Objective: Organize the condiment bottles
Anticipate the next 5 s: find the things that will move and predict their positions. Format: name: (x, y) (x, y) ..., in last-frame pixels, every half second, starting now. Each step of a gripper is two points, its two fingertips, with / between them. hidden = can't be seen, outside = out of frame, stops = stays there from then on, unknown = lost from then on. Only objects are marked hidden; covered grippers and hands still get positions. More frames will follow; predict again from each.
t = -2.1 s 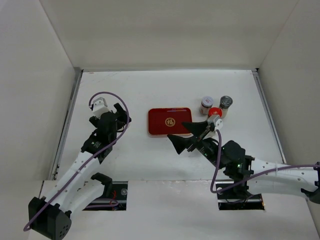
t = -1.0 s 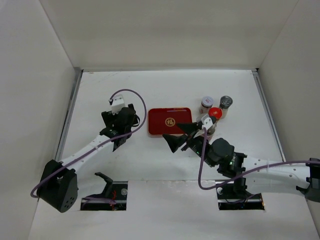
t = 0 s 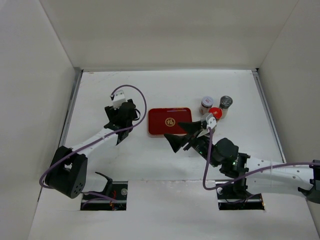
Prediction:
small white bottle with black cap: hidden hidden (149, 106) (155, 111) stops
robot's left gripper: (114, 114)/(129, 110) (116, 115)/(127, 112) (139, 100)/(150, 99) (148, 106)/(159, 106) (150, 105)/(164, 105) (147, 101)/(163, 100) (119, 111)/(124, 108) (117, 118)/(125, 113) stops
robot's right gripper: (164, 133)/(177, 123) (167, 131)/(179, 121) (170, 129)/(182, 121) (176, 125)/(188, 118) (177, 124)/(190, 118) (190, 111)/(196, 110) (205, 110)/(224, 112) (203, 114)/(223, 115) (206, 113)/(223, 114) (206, 115)/(213, 115) (206, 110)/(213, 110)

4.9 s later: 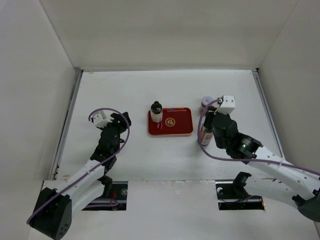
tall bottle with red label: (207, 129) (186, 112) (173, 107) stops
sauce jar with red lid: (213, 119) (213, 119) (213, 119) (213, 119) (213, 119) (213, 119) (213, 119) (209, 117) (200, 113) (185, 109) (185, 109)
robot's right gripper: (206, 111)/(213, 111) (182, 90)/(188, 89) (169, 88)/(175, 87) (167, 85)/(173, 84) (164, 84)/(180, 83) (209, 96)/(215, 98) (209, 111)/(226, 116) (207, 113)/(220, 116) (199, 111)/(213, 112) (181, 103)/(194, 104) (179, 102)/(193, 103)

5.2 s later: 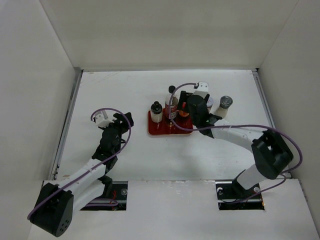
salt grinder with gray top: (224, 107) (224, 107) (223, 107) (212, 109) (180, 118) (167, 121) (165, 121) stops
short jar with white lid: (206, 106) (206, 106) (206, 106) (206, 106) (206, 106) (206, 106) (206, 106) (206, 106) (206, 106) (201, 112) (189, 120)
robot's right gripper: (180, 99)/(195, 101) (219, 92)/(235, 99) (221, 98)/(234, 103) (218, 100)/(230, 104) (176, 113)/(188, 112) (159, 115)/(171, 113) (171, 105)/(183, 104) (204, 95)/(220, 99) (201, 99)/(214, 102) (206, 107)/(218, 109) (178, 118)/(189, 117)

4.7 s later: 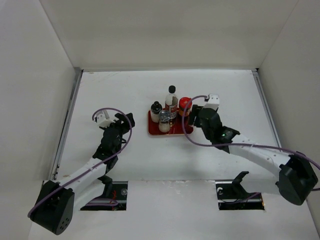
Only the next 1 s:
short jar with white lid: (195, 119) (183, 121) (179, 121)
robot's right gripper: (190, 113)/(203, 114) (175, 119)/(186, 118) (182, 107)/(199, 108)

